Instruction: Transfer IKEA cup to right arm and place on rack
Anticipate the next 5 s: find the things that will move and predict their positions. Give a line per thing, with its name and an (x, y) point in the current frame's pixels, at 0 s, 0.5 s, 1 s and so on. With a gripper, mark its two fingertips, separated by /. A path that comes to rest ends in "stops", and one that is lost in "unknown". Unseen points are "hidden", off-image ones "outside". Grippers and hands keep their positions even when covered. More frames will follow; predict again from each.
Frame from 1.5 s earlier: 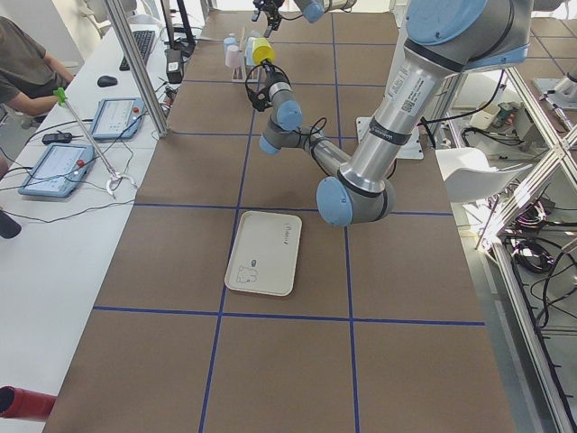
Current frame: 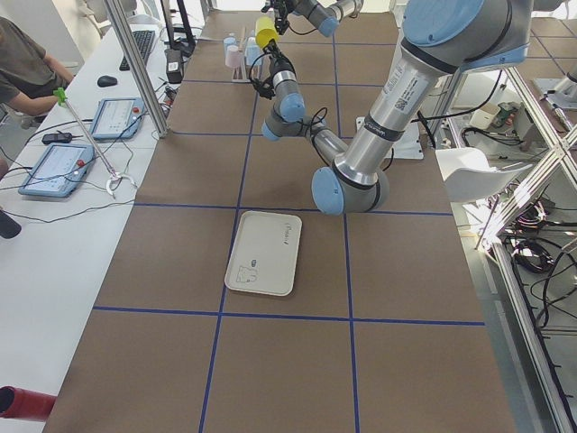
yellow cup: (266, 32) (268, 31) (271, 30) (273, 29) (274, 28) (275, 27) (273, 22) (256, 19) (239, 16) (229, 15) (232, 18)
robot's left gripper: (273, 42)/(272, 41) (276, 39)/(276, 39) (277, 39)/(277, 39) (279, 38)/(279, 38) (280, 37)/(280, 37) (283, 41)/(274, 32) (280, 45)/(267, 31) (275, 48)/(262, 35) (270, 55)/(258, 41) stops
robot's right gripper: (263, 15)/(269, 37) (263, 14)/(270, 37) (264, 15)/(270, 38) (265, 17)/(271, 39) (266, 21)/(271, 38) (269, 20)/(273, 36) (264, 15)/(268, 30) (237, 24)/(241, 33) (219, 17)/(223, 20) (226, 17)/(228, 14) (227, 21)/(229, 17)

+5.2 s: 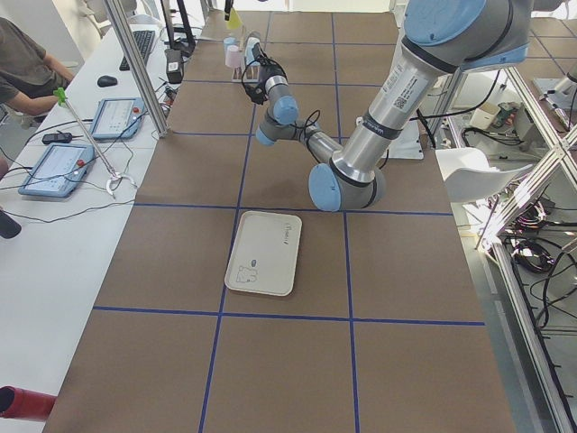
yellow cup: (233, 19) (231, 23) (232, 27) (234, 29) (235, 31) (234, 33) (233, 36) stops
robot's left gripper: (269, 58)/(257, 45) (269, 58)/(257, 45) (269, 58)/(258, 45) (269, 58)/(258, 44) (270, 57)/(258, 43) (270, 58)/(258, 44) (258, 74)/(250, 54) (218, 125)/(217, 99) (174, 186)/(185, 160) (141, 247)/(165, 227) (165, 271)/(188, 249)
robot's right gripper: (226, 23)/(228, 18) (224, 27)/(226, 21) (225, 30)/(227, 24) (226, 32)/(228, 26) (228, 35)/(229, 28) (229, 36)/(230, 27) (226, 28)/(228, 19) (230, 11)/(231, 3) (237, 5)/outside (241, 6)/outside (249, 8)/(249, 1)

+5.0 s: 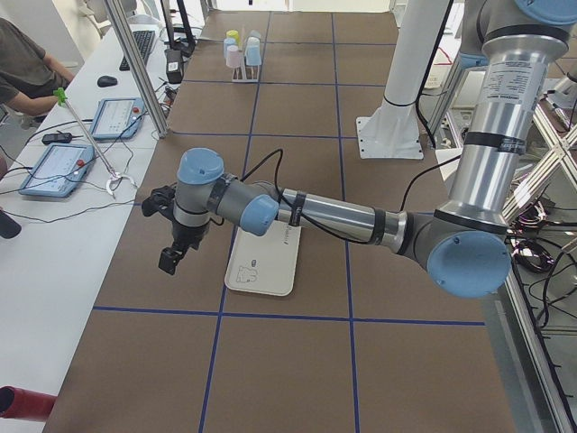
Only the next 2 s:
robot's left gripper: (170, 271)/(193, 249) (211, 265)/(230, 240) (213, 266)/(232, 241) (210, 255)/(230, 231) (211, 250)/(231, 226)
robot's right gripper: (250, 8)/(250, 2) (263, 10)/(263, 3) stops

